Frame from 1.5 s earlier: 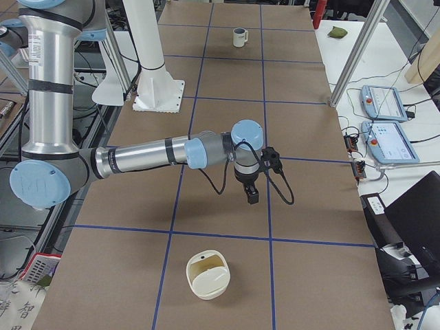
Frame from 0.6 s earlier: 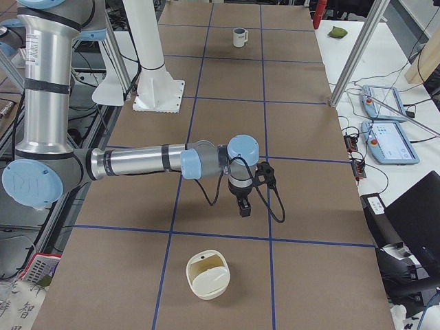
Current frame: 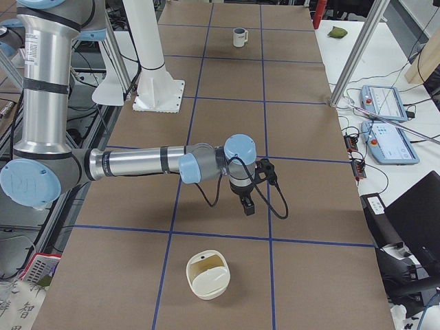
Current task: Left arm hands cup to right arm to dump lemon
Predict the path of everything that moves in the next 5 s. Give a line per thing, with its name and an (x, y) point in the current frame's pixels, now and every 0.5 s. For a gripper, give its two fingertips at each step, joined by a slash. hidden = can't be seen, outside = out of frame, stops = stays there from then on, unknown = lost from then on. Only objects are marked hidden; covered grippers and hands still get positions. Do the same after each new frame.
white mug: (240, 37) (240, 37) (240, 37) (240, 37) (240, 37) (240, 37) (240, 37) (241, 37) (247, 39) (254, 43) (259, 51)
robot's left gripper: (251, 2)/(248, 5) (250, 14)/(248, 19) (247, 21)/(247, 26) (243, 26)/(242, 31) (238, 25)/(237, 30) (239, 28)/(239, 34) (240, 31)/(239, 35) (240, 34)/(240, 34) (249, 31)/(249, 31) (254, 37)/(254, 37) (256, 48)/(256, 48)
robot's right gripper: (239, 190)/(247, 211) (237, 196)/(245, 218) (238, 196)/(246, 218) (238, 196)/(246, 218) (239, 200)/(247, 221) (240, 200)/(247, 222) (240, 199)/(248, 221) (241, 198)/(249, 220) (247, 192)/(258, 212) (255, 168)/(267, 187) (266, 141)/(276, 157)

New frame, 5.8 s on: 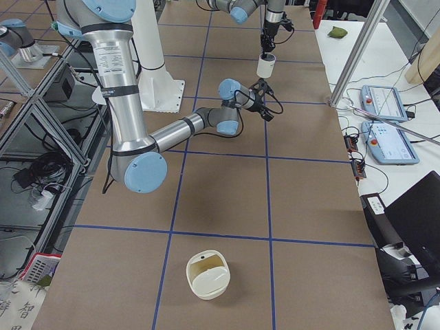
white mug: (265, 66) (268, 70) (268, 71) (267, 73) (265, 75) (261, 78) (258, 79) (256, 80) stops
robot's left gripper: (264, 58)/(264, 58) (267, 61)/(267, 61) (267, 64)/(267, 64) (266, 65)/(266, 65) (263, 66)/(264, 67) (260, 70)/(260, 71) (258, 71)/(258, 71) (255, 72)/(255, 72) (252, 74)/(253, 74) stops
robot's right gripper: (262, 105)/(272, 118) (256, 93)/(265, 104) (250, 85)/(258, 95) (247, 80)/(255, 91) stops

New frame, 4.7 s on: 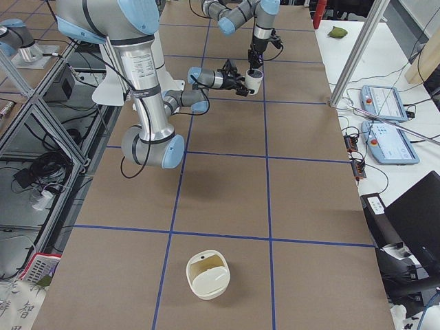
white mug: (253, 82) (253, 82) (252, 82) (256, 85) (263, 91) (266, 111) (264, 141) (256, 173) (248, 201) (235, 219) (220, 230)
yellow-green lemon: hidden hidden hidden hidden hidden hidden hidden hidden (246, 202) (233, 218) (219, 227)
robot's left gripper: (252, 74)/(252, 74) (251, 74)/(252, 74) (250, 70)/(253, 74) (256, 49)/(263, 55) (264, 40)/(271, 46) (267, 42)/(274, 48) (267, 44)/(274, 50) (268, 44)/(275, 50) (271, 45)/(278, 52) stops
robot's right gripper: (249, 81)/(254, 92) (249, 82)/(254, 92) (250, 82)/(254, 92) (250, 80)/(255, 90) (262, 85)/(265, 97) (267, 109)/(268, 124) (265, 136)/(264, 153) (258, 170)/(257, 189) (250, 194)/(249, 216) (237, 208)/(234, 231) (224, 215)/(219, 236)

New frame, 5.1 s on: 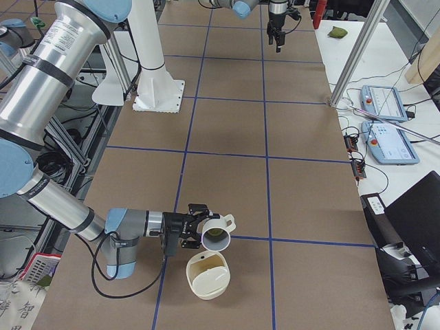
white mug: (217, 233) (214, 232) (213, 233) (213, 233) (210, 238) (207, 244) (208, 246) (209, 246) (208, 246) (210, 245) (213, 239)
robot's left gripper: (271, 46)/(278, 52) (271, 45)/(278, 52) (272, 45)/(279, 52) (272, 44)/(279, 51) (275, 41)/(282, 48) (277, 38)/(284, 44) (277, 37)/(285, 43) stops
robot's right gripper: (221, 218)/(215, 238) (218, 219)/(212, 235) (216, 221)/(209, 233) (219, 223)/(212, 230) (212, 235)/(206, 237) (210, 239)/(204, 237) (215, 239)/(209, 235) (215, 241)/(210, 234) (213, 242)/(209, 233) (214, 243)/(210, 232) (215, 241)/(212, 228)

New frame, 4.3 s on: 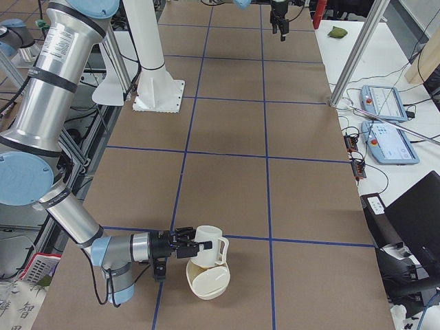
white mug: (208, 247) (212, 241) (215, 236) (222, 227) (242, 207) (267, 176) (276, 150) (279, 125) (280, 104) (274, 95) (269, 86)
robot's left gripper: (275, 35)/(283, 41) (275, 34)/(283, 41) (275, 34)/(283, 41) (275, 34)/(282, 41) (274, 35)/(282, 41) (273, 36)/(281, 43) (272, 39)/(279, 45) (273, 41)/(280, 47) (277, 44)/(284, 51) (273, 52)/(281, 60) (263, 59)/(271, 67)
robot's right gripper: (213, 244)/(210, 233) (216, 241)/(212, 229) (215, 239)/(212, 227) (226, 223)/(222, 217) (246, 200)/(240, 204) (271, 162)/(265, 177) (282, 140)/(279, 159) (285, 114)/(284, 130) (275, 103)/(277, 116) (269, 91)/(271, 102) (266, 85)/(268, 95)

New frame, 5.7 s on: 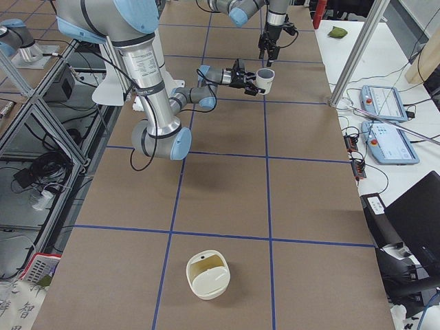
white mug: (265, 81) (263, 80) (262, 79) (262, 79) (262, 79) (262, 78) (264, 76) (265, 75) (266, 67) (265, 53) (265, 40)
robot's left gripper: (262, 59)/(269, 66) (262, 62)/(268, 67) (259, 65)/(264, 70) (257, 67)/(262, 72) (258, 68)/(261, 72) (258, 69)/(260, 71) (259, 69)/(259, 70) (260, 68)/(261, 68) (271, 57)/(271, 57) (275, 44)/(275, 44) (268, 33)/(268, 33)
robot's right gripper: (263, 81)/(265, 92) (262, 80)/(263, 90) (261, 79)/(263, 89) (261, 79)/(263, 89) (261, 79)/(263, 89) (261, 79)/(262, 89) (259, 78)/(261, 89) (257, 78)/(258, 90) (256, 76)/(258, 88) (261, 78)/(264, 90) (277, 100)/(283, 112)

